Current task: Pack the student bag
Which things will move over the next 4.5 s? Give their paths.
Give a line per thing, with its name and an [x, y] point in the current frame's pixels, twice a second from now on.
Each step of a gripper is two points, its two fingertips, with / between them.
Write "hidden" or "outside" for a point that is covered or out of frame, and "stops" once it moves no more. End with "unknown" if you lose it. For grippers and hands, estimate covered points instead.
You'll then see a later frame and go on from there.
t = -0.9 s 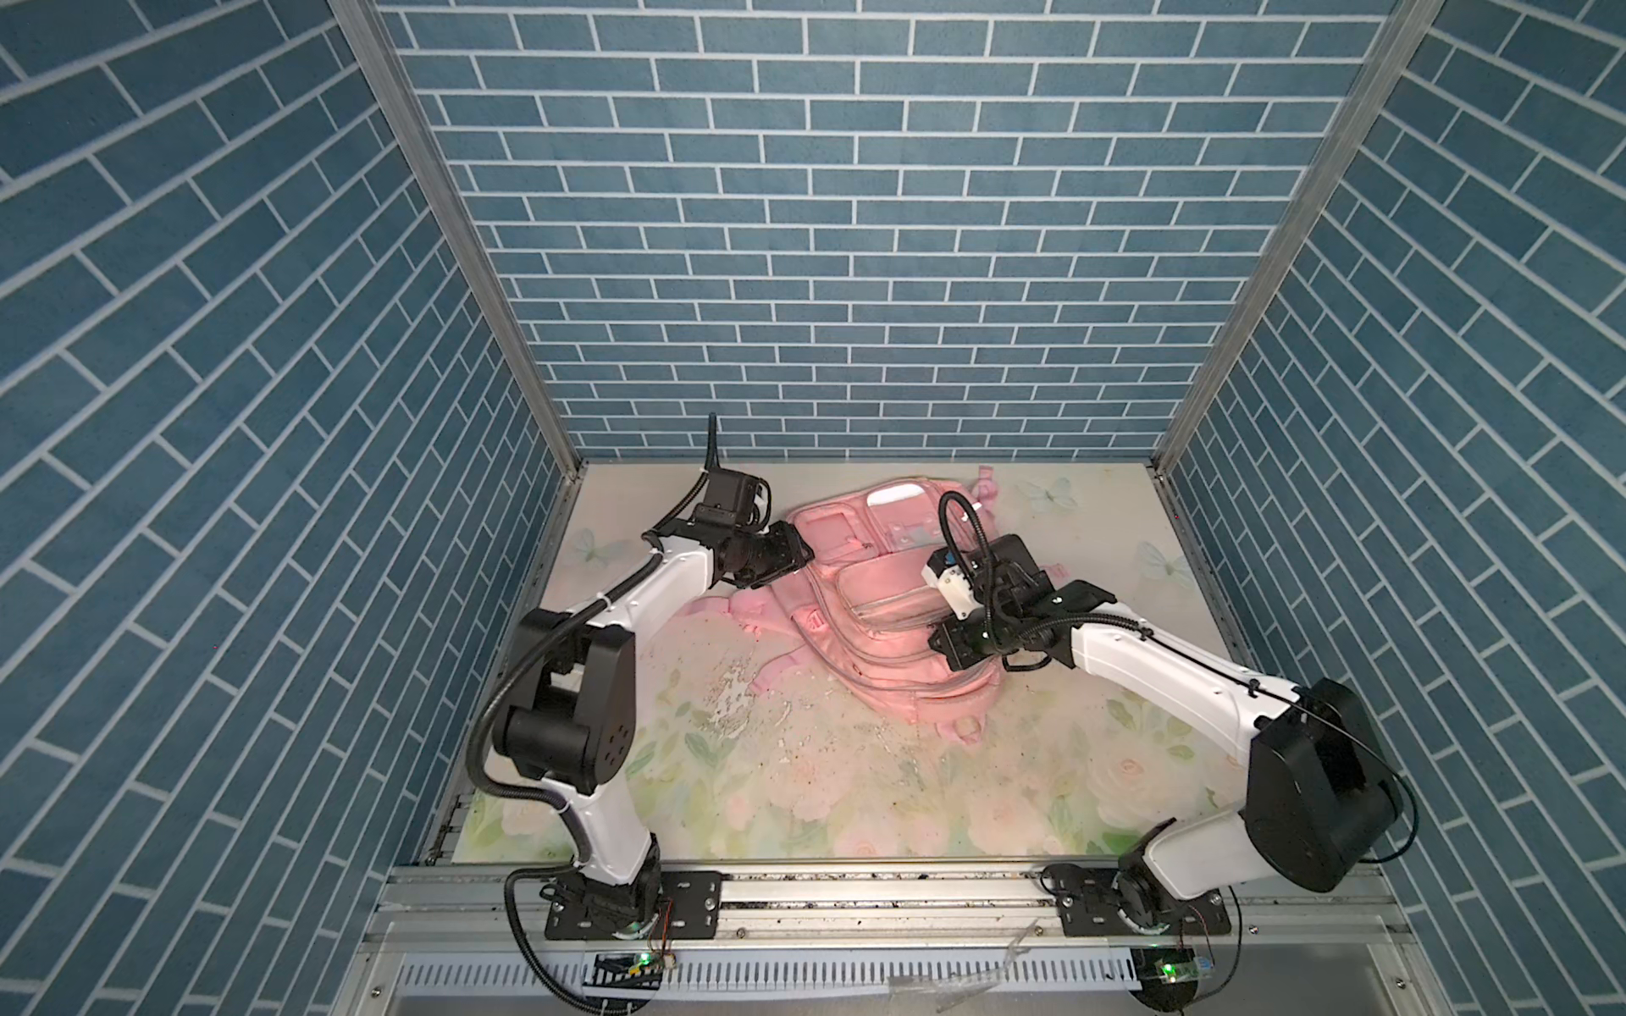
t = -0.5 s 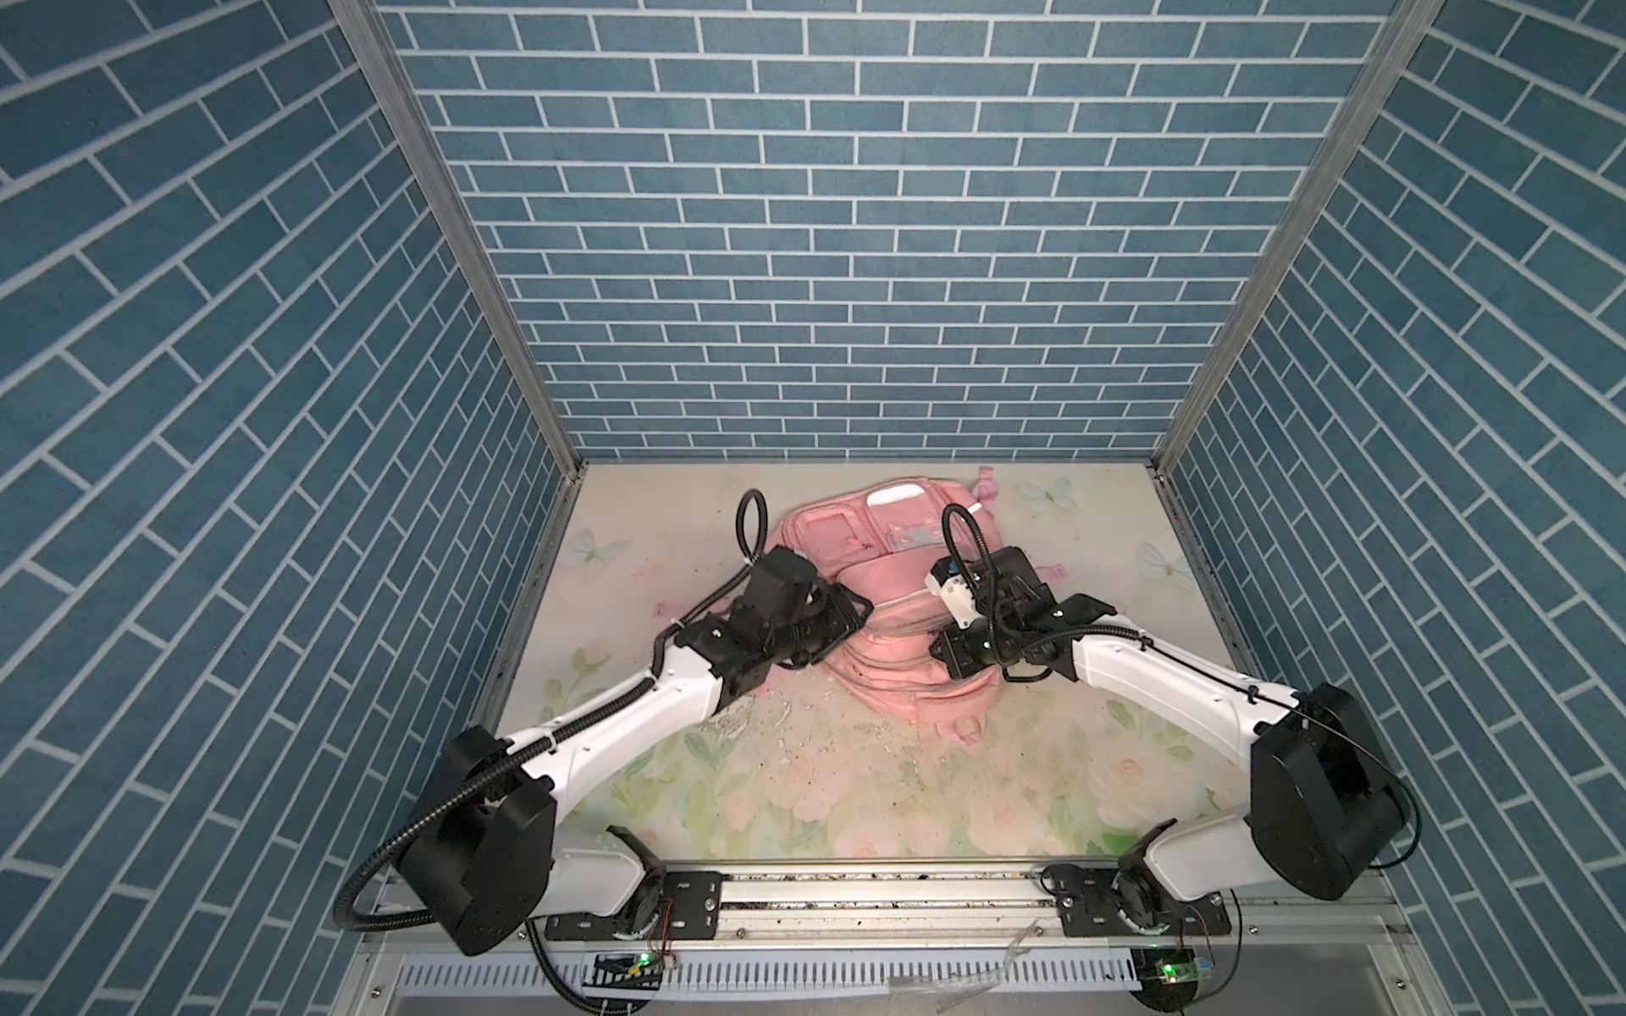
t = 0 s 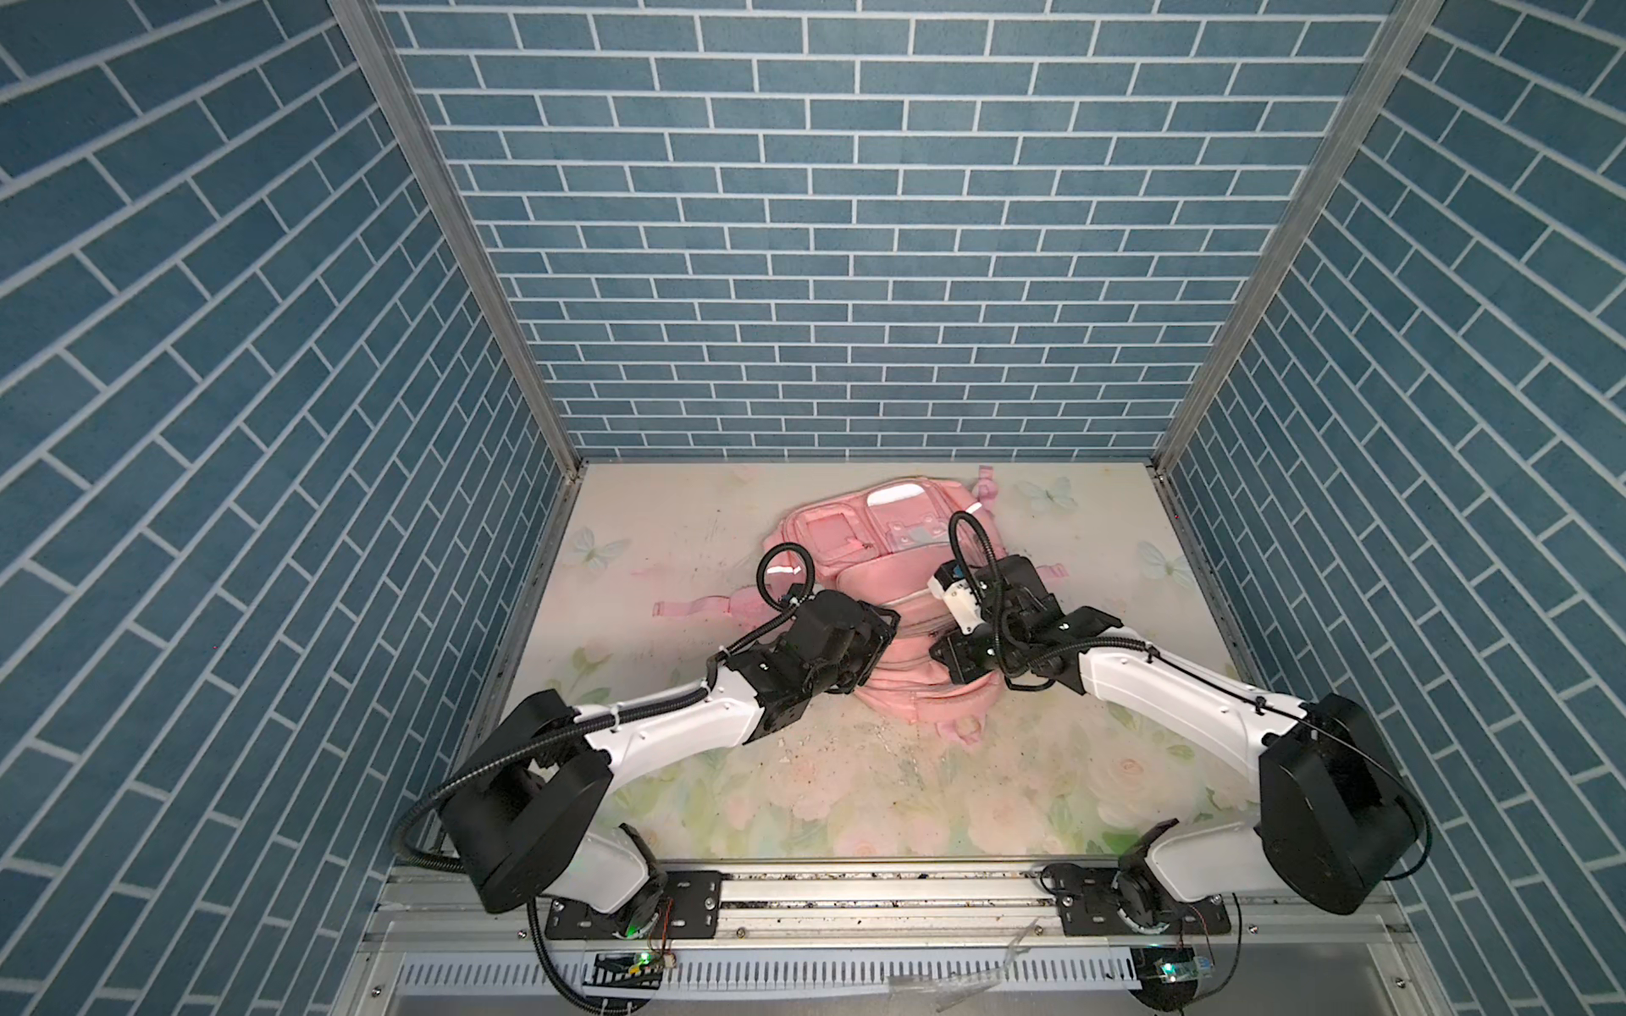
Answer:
robot's left gripper: [883, 643]/[898, 618] [893, 622]/[894, 621] [843, 618]/[844, 617] [805, 583]/[806, 582] [835, 628]/[857, 605] [873, 622]/[874, 621] [862, 628]/[876, 612] [719, 570]/[771, 558] [617, 637]/[670, 626] [643, 595]/[696, 593]
robot's right gripper: [932, 654]/[933, 653] [938, 646]/[939, 645] [972, 632]/[974, 631] [933, 635]/[935, 634] [928, 656]/[929, 655] [940, 656]/[941, 655] [959, 639]/[975, 632] [1073, 590]/[1132, 591] [1101, 614]/[1163, 628] [1074, 597]/[1133, 600]

